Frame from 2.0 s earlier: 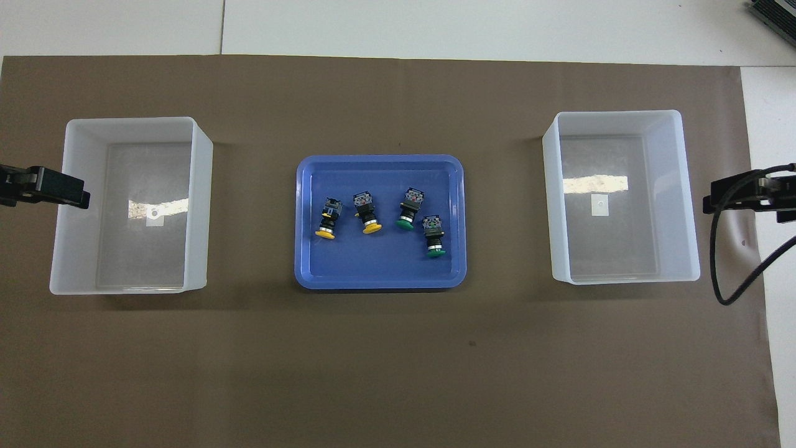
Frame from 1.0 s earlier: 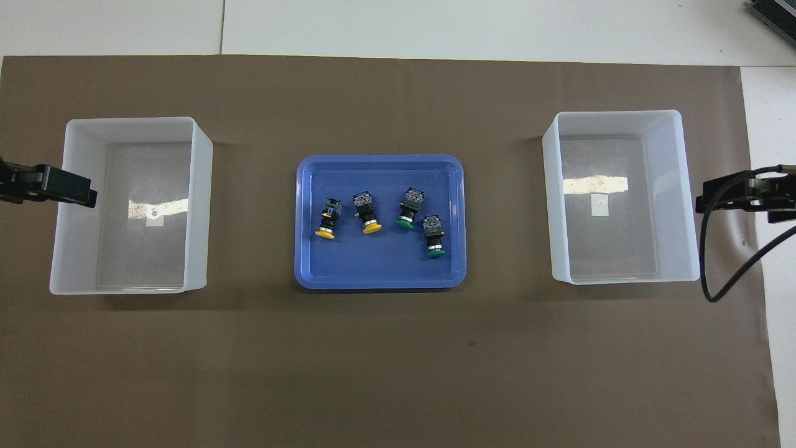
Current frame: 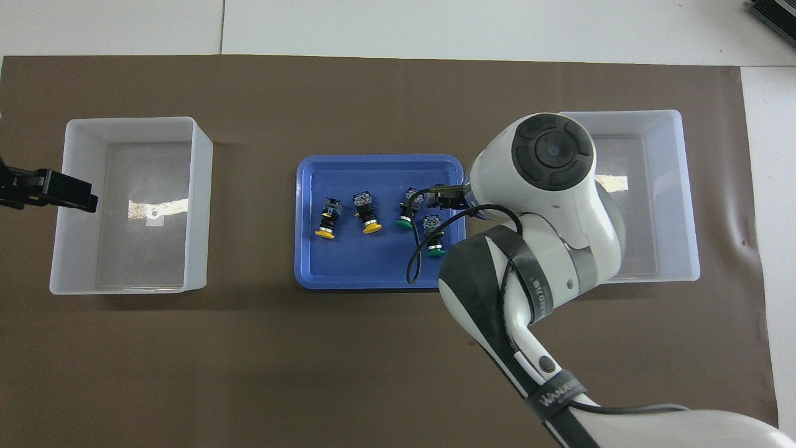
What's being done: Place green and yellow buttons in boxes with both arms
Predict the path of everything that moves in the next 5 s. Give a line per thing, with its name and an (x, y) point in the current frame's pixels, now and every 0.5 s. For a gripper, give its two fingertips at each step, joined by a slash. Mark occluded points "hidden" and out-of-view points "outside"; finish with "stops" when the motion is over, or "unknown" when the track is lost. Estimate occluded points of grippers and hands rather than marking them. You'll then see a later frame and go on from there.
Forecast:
green push button: (433, 236) (433, 236) hidden (433, 236) (430, 235) (449, 219) (536, 184) (600, 178) (608, 195) stops
robot's left gripper: (88, 203)/(20, 201) (88, 205)/(20, 202) (90, 207)/(22, 204) (89, 207)/(21, 205) (89, 207)/(21, 205) (98, 198)/(31, 194) (147, 194)/(84, 186) (247, 200)/(192, 194) (299, 201)/(251, 197) (340, 210)/(297, 205) (343, 212)/(302, 207)
robot's right gripper: (495, 204)/(443, 203) (461, 230)/(419, 232) (453, 240)/(416, 244) (449, 244)/(414, 248) (443, 246)/(417, 249) (439, 236)/(423, 235) (575, 189)/(557, 188) (635, 200)/(619, 200) (625, 206)/(606, 205) (653, 189)/(605, 185) (707, 185)/(650, 179)

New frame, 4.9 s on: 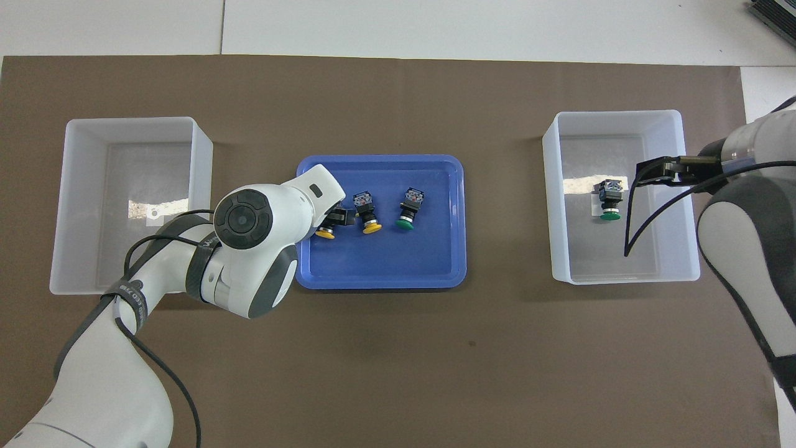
yellow push button: (328, 218) (331, 218) (328, 215) (254, 184) (184, 160) (113, 162) (106, 174) (124, 181) (136, 185) stops
robot's left gripper: (343, 212)/(301, 207) (338, 214)/(324, 212) (325, 201)/(310, 199) (237, 163)/(220, 166) (143, 152)/(125, 156) (103, 152)/(84, 154) (114, 172)/(96, 173) (132, 175)/(115, 176) (140, 174)/(96, 176) (124, 160)/(72, 162) (160, 157)/(106, 159)
robot's right gripper: (698, 186)/(643, 180) (746, 187)/(680, 181) (715, 187)/(649, 184) (591, 172)/(534, 166) (482, 181)/(433, 176) (440, 208)/(395, 204) (437, 216)/(395, 214) (434, 209)/(393, 207) (426, 217)/(403, 215) (441, 199)/(425, 197) (589, 173)/(569, 173)

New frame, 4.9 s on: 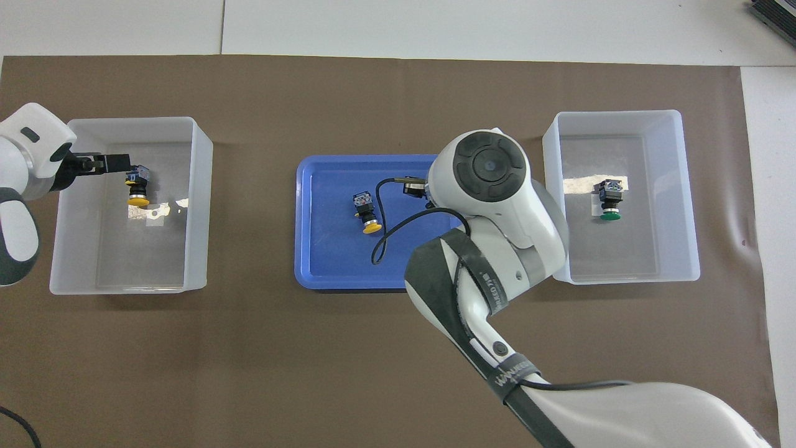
green push button: hidden (622, 167) (645, 174) (632, 186) (619, 197) (578, 209) (571, 212) stops
yellow push button: (367, 213) (367, 213) (367, 213) (367, 213) (367, 213) (369, 212) (284, 176) (210, 163) (157, 158) (152, 178) (160, 184)
robot's left gripper: (131, 158)/(76, 157) (266, 168)/(215, 175) (340, 182)/(296, 193) (372, 185)/(330, 197) (381, 196)/(341, 206) (372, 206)/(353, 211) (284, 169)/(262, 175) (183, 152)/(159, 155) (143, 167)/(120, 166) (157, 185)/(135, 184) (173, 178)/(151, 177)
robot's right gripper: (553, 176)/(534, 175) (637, 177)/(618, 178) (662, 187)/(644, 189) (643, 199)/(626, 201) (622, 212)/(606, 213) (639, 205)/(595, 205) (678, 189)/(625, 181) (760, 196)/(693, 182) outside/(737, 208) outside/(734, 215) outside/(733, 216)

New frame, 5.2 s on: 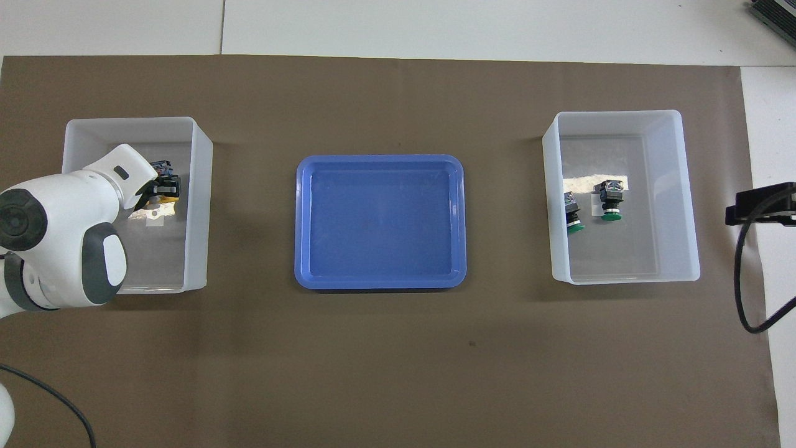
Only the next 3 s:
robot's left gripper: (176, 177)/(154, 176) (179, 176)/(133, 173) (148, 187)/(95, 183) (153, 191)/(88, 188) (139, 185)/(69, 182) (127, 201)/(59, 196) (124, 207)/(55, 202)

